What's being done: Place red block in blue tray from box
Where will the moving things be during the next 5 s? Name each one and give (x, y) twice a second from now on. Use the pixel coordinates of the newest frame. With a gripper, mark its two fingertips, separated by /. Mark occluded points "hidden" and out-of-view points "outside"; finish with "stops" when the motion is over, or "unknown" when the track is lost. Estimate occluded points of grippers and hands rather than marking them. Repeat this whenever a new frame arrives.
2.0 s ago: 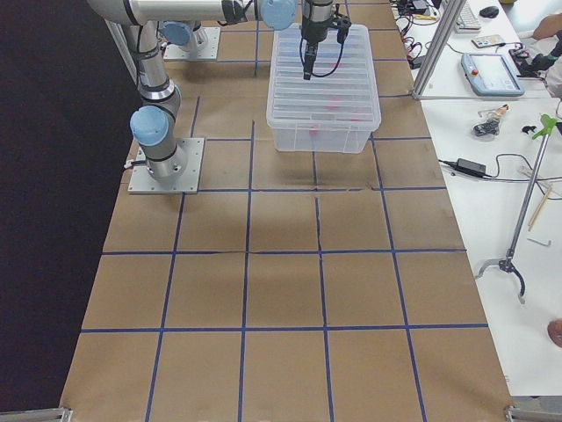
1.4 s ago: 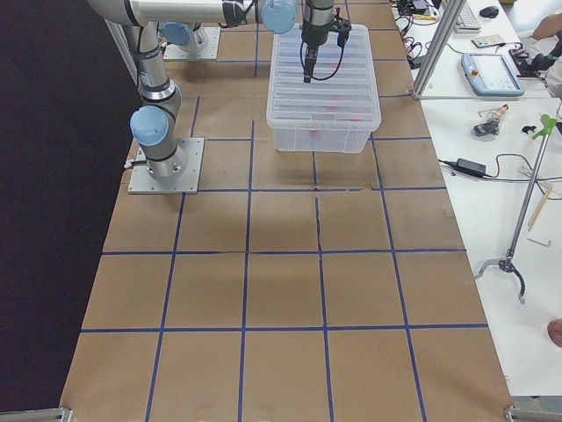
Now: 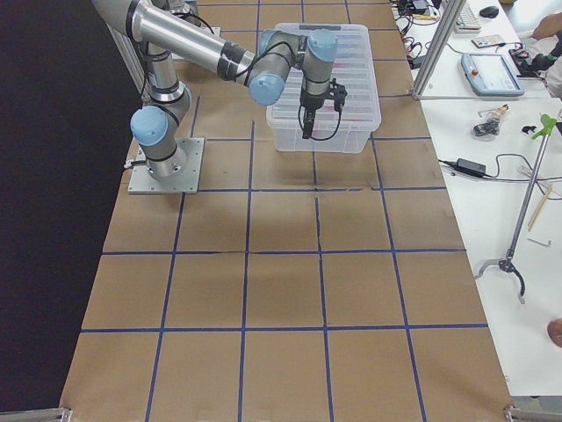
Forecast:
clear plastic box lid: (323, 73) (324, 79) (324, 85) (324, 93) (323, 104) (323, 114) (322, 119) stops
robot's left gripper: outside outside outside outside (318, 1)/(301, 5) (327, 18)/(307, 20) (327, 41)/(307, 42) (324, 58)/(305, 58) (321, 68)/(303, 68) (317, 73)/(302, 72) (315, 71)/(307, 71)
robot's right gripper: (308, 117)/(306, 137) (305, 121)/(305, 141) (306, 132)/(308, 153) (305, 152)/(307, 173) (302, 162)/(305, 183) (299, 175)/(302, 197) (298, 176)/(302, 199) (310, 158)/(314, 180) (318, 97)/(317, 116) (314, 53)/(309, 71) (310, 51)/(308, 69)

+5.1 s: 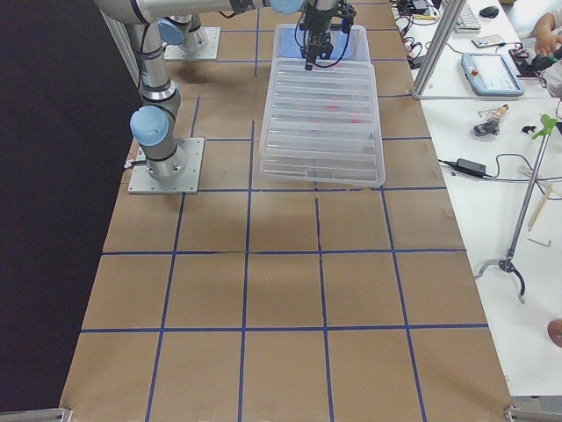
clear plastic box lid: (322, 119) (322, 119) (322, 119) (322, 119) (322, 119) (322, 119) (323, 118) (325, 113) (325, 106) (325, 99) (325, 92)
robot's left gripper: (316, 67)/(309, 67) (318, 37)/(310, 38) (321, 11)/(313, 12) (319, 19)/(312, 19) (318, 38)/(311, 37) (319, 43)/(308, 42) (322, 20)/(304, 19) outside outside outside outside
robot's right gripper: (310, 51)/(308, 69) (310, 52)/(307, 70) (312, 57)/(310, 75) (317, 98)/(316, 120) (313, 163)/(311, 187) (303, 191)/(298, 216) (297, 189)/(292, 213) (300, 180)/(296, 205) (303, 170)/(301, 194) (305, 161)/(304, 184) (303, 151)/(302, 174)

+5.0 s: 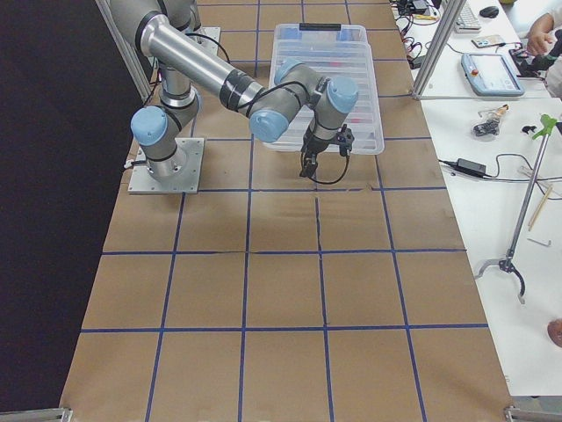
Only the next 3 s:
clear plastic box lid: (325, 92) (324, 85) (324, 81) stops
robot's right gripper: (303, 152)/(302, 175) (303, 143)/(303, 165) (305, 134)/(306, 156) (311, 128)/(313, 150) (322, 91)/(324, 110) (317, 61)/(318, 78) (306, 62)/(305, 79)

